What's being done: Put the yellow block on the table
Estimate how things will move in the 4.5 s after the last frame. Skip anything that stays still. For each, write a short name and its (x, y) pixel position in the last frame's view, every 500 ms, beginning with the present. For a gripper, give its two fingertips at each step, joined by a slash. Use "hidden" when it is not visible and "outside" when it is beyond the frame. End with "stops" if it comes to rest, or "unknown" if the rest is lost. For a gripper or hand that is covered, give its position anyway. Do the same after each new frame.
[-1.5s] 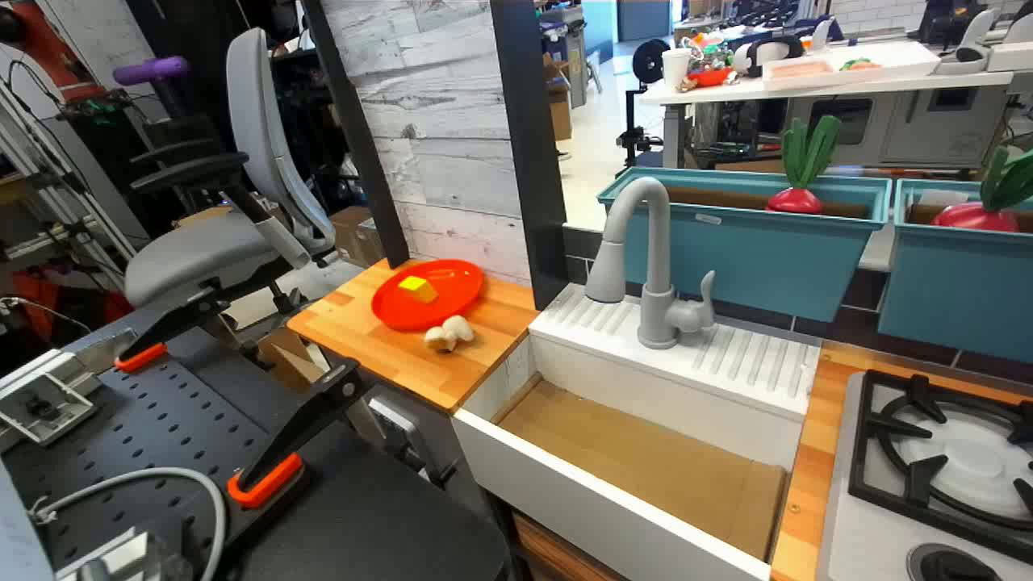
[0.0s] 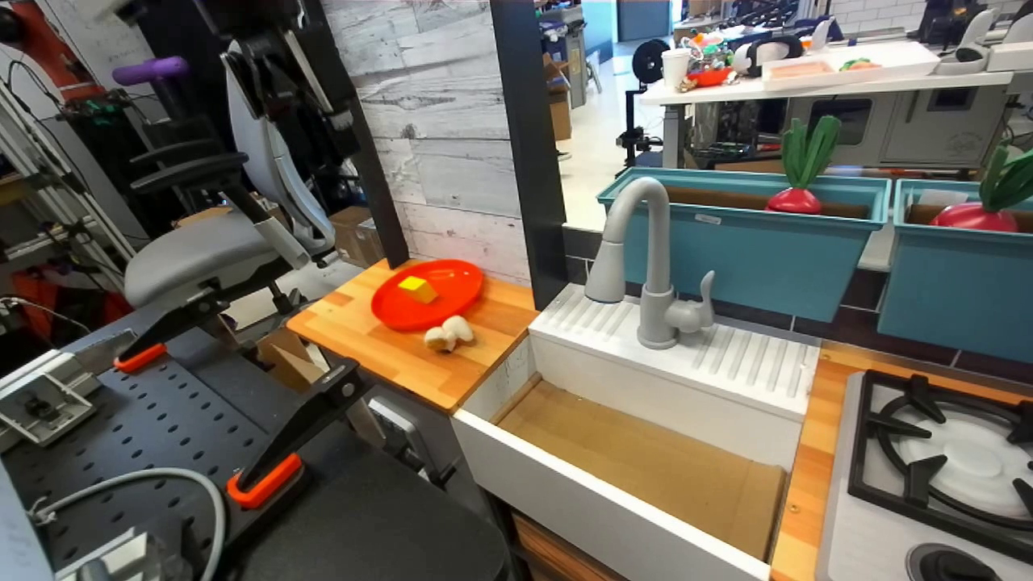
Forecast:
yellow block: (418, 289) (418, 289) (418, 289) (417, 288) (405, 285) (385, 281) (343, 292) (337, 303) stops
gripper: (353, 155)/(309, 156) (409, 240)/(368, 235) (434, 281)/(396, 276) (438, 293)/(412, 289) (437, 289)/(418, 286) (406, 284)/(387, 282) (362, 293)/(341, 294) (360, 307)/(339, 308) (366, 306)/(339, 308) (371, 301)/(329, 305)

